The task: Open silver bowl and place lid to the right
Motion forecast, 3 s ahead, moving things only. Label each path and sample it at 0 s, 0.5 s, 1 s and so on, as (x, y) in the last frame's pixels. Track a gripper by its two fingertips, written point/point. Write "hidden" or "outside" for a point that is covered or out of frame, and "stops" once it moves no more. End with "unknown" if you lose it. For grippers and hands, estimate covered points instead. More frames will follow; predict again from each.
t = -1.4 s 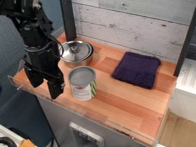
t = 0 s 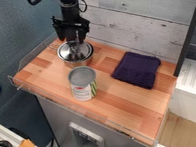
silver lid: (74, 51) (74, 51) (74, 51) (77, 52) (99, 68) (124, 91) (129, 103)
black robot gripper: (62, 41)/(81, 43) (65, 46)/(79, 48) (67, 52)/(76, 53) (72, 52)/(78, 53) (94, 67)/(101, 69) (118, 91)/(126, 93) (123, 104)/(131, 107)

